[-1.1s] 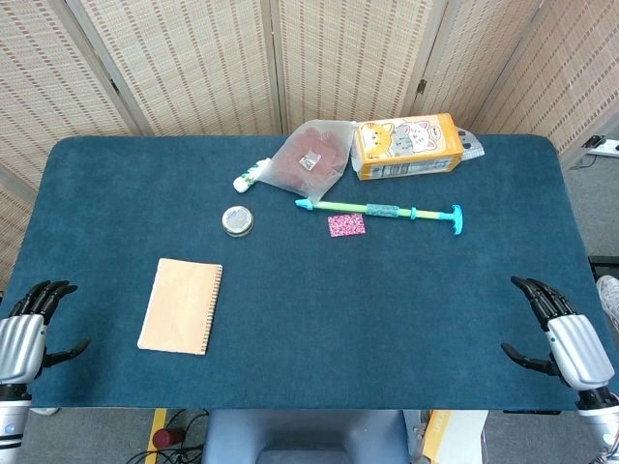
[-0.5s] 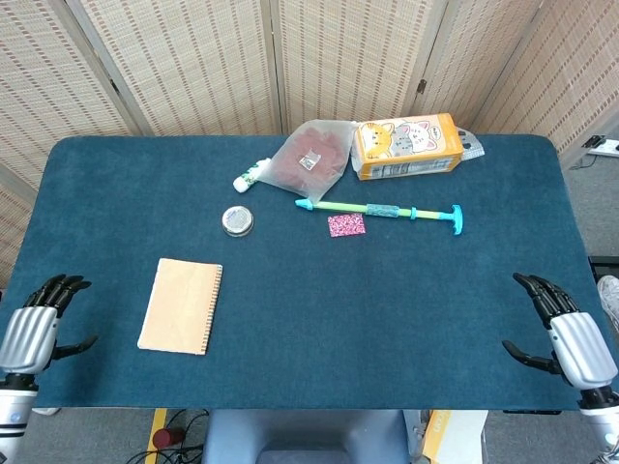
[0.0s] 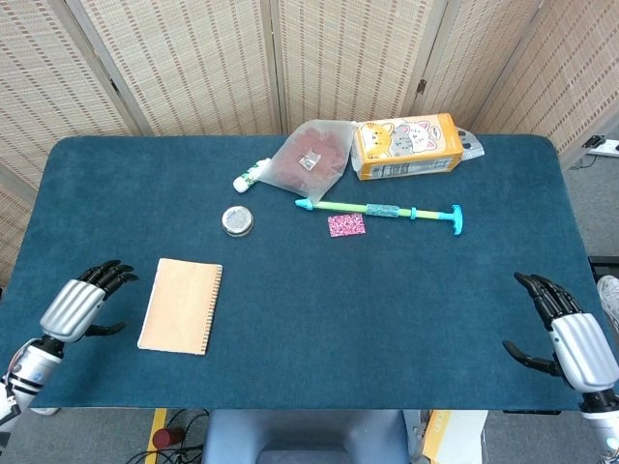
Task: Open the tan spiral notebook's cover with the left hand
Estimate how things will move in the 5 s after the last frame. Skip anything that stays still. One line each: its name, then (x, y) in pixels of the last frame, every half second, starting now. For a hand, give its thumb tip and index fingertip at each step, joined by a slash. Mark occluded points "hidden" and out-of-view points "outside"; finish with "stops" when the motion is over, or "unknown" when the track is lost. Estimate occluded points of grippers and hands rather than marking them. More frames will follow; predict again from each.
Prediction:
tan spiral notebook: (181, 305) (181, 305) (181, 305) (186, 305) (194, 302) (206, 295) (214, 289) (205, 292) (187, 298) (186, 304) (200, 310)
left robot hand: (126, 325)/(138, 277) (134, 316)/(150, 273) (132, 321)/(146, 280) (146, 326)/(163, 285) (159, 325)/(176, 286) (174, 319)/(187, 283) (183, 306)/(196, 286) (179, 294)/(190, 290) (181, 295)/(190, 299) (207, 311)/(218, 311) (224, 320)/(238, 294)
right robot hand: (504, 342)/(515, 275) (501, 345)/(513, 276) (495, 350)/(505, 280) (498, 351)/(508, 281) (499, 350)/(510, 281) (500, 349)/(511, 280) (501, 347)/(513, 278) (501, 346)/(514, 277) (503, 348)/(517, 279) (507, 349)/(523, 281) (509, 350)/(525, 281)

